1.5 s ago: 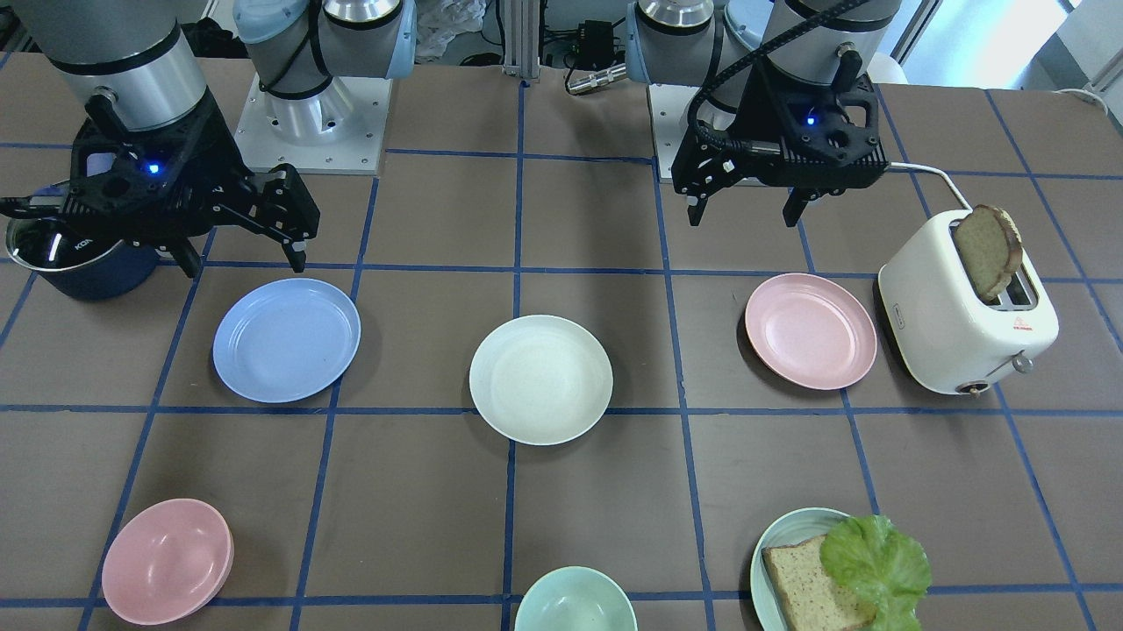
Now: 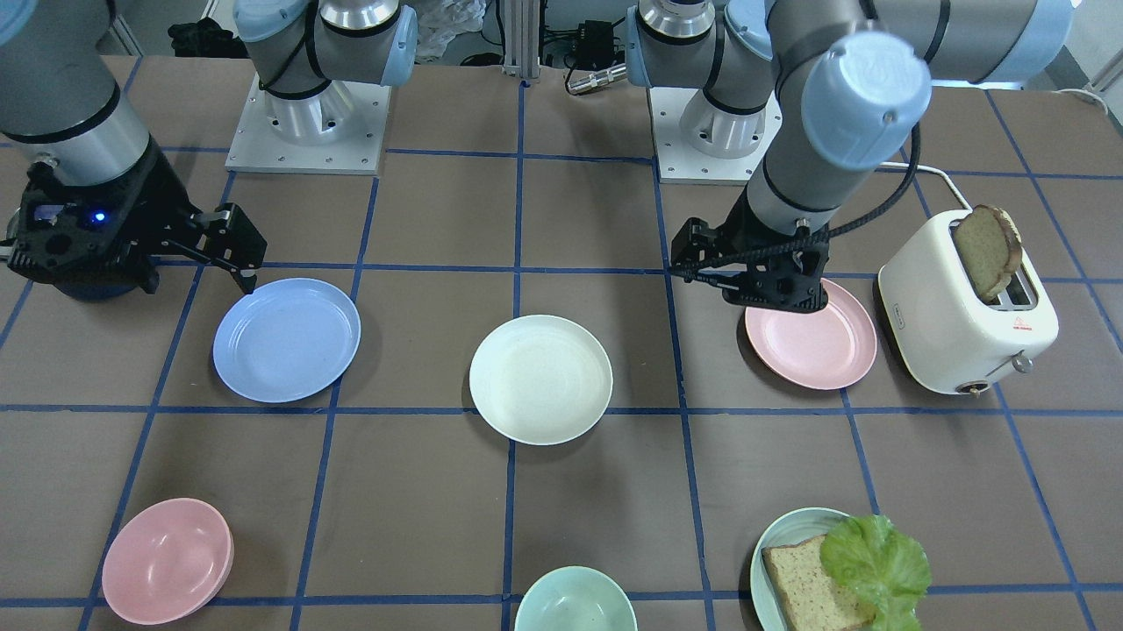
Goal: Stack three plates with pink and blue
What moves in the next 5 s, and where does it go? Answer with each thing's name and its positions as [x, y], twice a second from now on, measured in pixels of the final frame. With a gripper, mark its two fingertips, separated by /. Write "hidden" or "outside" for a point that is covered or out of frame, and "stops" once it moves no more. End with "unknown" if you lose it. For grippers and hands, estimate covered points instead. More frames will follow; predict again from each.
blue plate: [286, 338] [286, 338] [286, 338] [286, 338] [275, 347] [261, 359] [246, 372] [240, 379] [248, 379] [273, 379] [356, 377]
pink plate: [811, 330] [811, 330] [811, 330] [811, 330] [780, 342] [737, 359] [661, 372] [588, 378] [552, 375] [543, 378] [542, 379]
robot's left gripper: [765, 283]/[692, 275] [768, 313]/[707, 312] [766, 322]/[718, 323] [752, 326]/[734, 326] [745, 332]/[742, 332] [698, 354]/[696, 354] [569, 367]/[566, 367] [491, 366]/[489, 366] [483, 365]/[481, 365] [506, 364]/[463, 363] [619, 366]/[543, 363]
robot's right gripper: [251, 288]/[162, 288] [216, 339]/[154, 336] [231, 345]/[180, 342] [246, 344]/[205, 342] [236, 348]/[221, 347] [208, 348]/[205, 348] [162, 365]/[159, 365] [169, 371]/[166, 371] [172, 370]/[169, 370] [191, 366]/[188, 366] [279, 355]/[276, 355]

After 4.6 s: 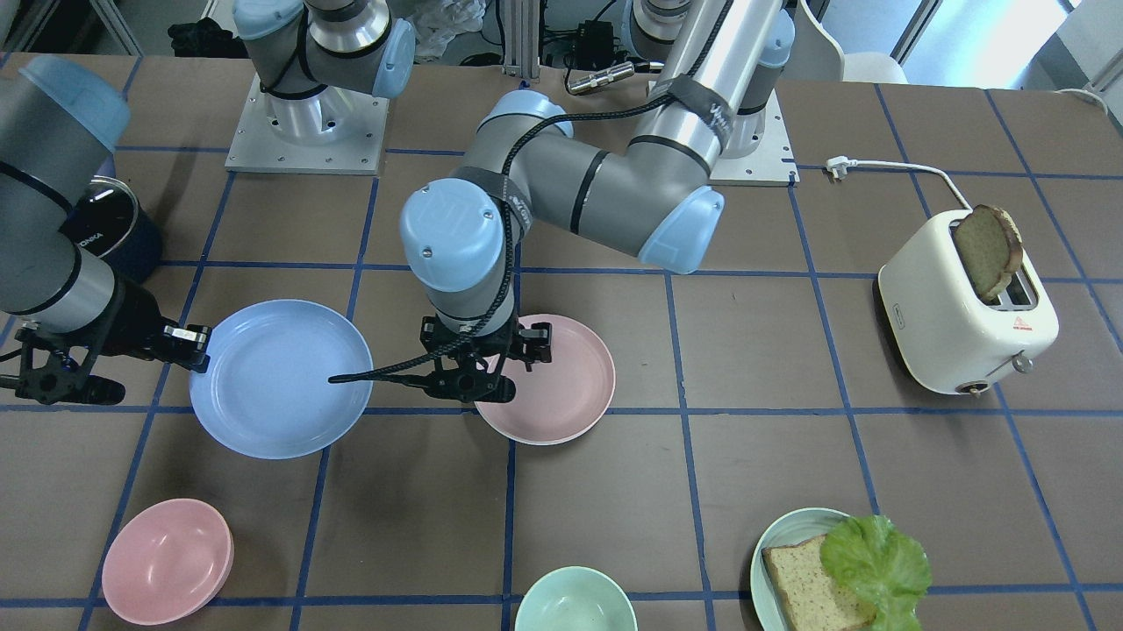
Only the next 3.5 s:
blue plate: [281, 379] [384, 376] [488, 373] [537, 374] stops
robot's left gripper: [526, 366]/[470, 363] [662, 359]/[583, 360] [745, 273]/[660, 279] [754, 256]/[669, 260] [768, 248]/[683, 253] stops
robot's right gripper: [204, 365]/[201, 364] [318, 351]/[315, 351] [446, 350]/[443, 349] [473, 354]/[469, 353] [445, 383]/[396, 375] [337, 368]/[255, 364] [309, 259]/[218, 258] [303, 250]/[211, 249]

